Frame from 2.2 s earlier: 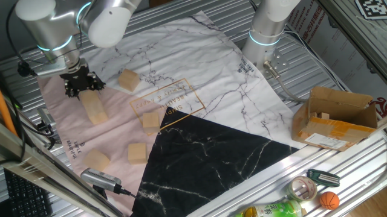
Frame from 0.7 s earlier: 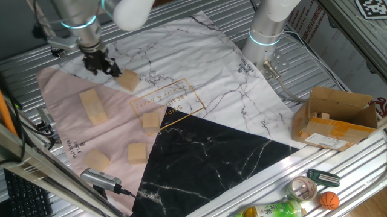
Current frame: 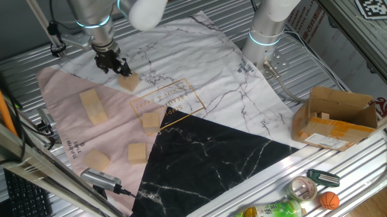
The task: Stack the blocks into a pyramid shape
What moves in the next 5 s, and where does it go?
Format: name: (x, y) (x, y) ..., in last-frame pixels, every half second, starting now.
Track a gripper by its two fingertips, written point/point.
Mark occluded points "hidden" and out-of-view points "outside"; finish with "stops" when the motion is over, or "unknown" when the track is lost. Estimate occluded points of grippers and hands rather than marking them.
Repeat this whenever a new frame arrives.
gripper: (126, 79)/(108, 73) (128, 79)/(111, 74) (131, 79)/(115, 73) (133, 79)/(116, 73) stops

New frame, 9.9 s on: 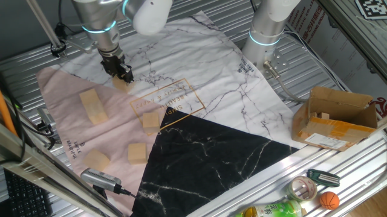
wooden cube: (123, 81) (120, 83) (116, 85) (112, 86) (106, 89) (102, 92) (100, 98) (96, 104) (95, 108) (93, 118) (94, 123)
gripper: (128, 85)/(116, 79) (126, 86)/(114, 81) (122, 87)/(110, 82) (118, 88)/(106, 83) (114, 92)/(101, 87) (110, 94)/(97, 90) (109, 100)/(94, 98) (105, 105)/(90, 103) (104, 109)/(89, 107) (100, 119)/(85, 116) (102, 124)/(87, 122)

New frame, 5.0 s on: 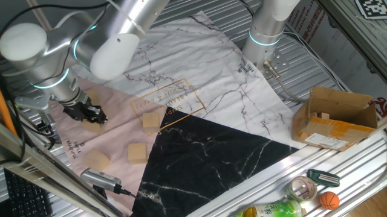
wooden cube: (94, 123) (93, 124) (94, 125) (94, 127) (94, 127) (94, 127) (94, 128) (94, 127) (95, 128) (100, 130) (104, 132)
gripper: (102, 124)/(87, 122) (101, 125)/(86, 124) (102, 123)/(86, 126) (102, 122)/(86, 128) (102, 122)/(87, 128) (102, 122)/(87, 128) (102, 123)/(86, 128) (102, 122)/(87, 128) (102, 122)/(86, 128) (106, 125)/(91, 130) (112, 126)/(97, 132)

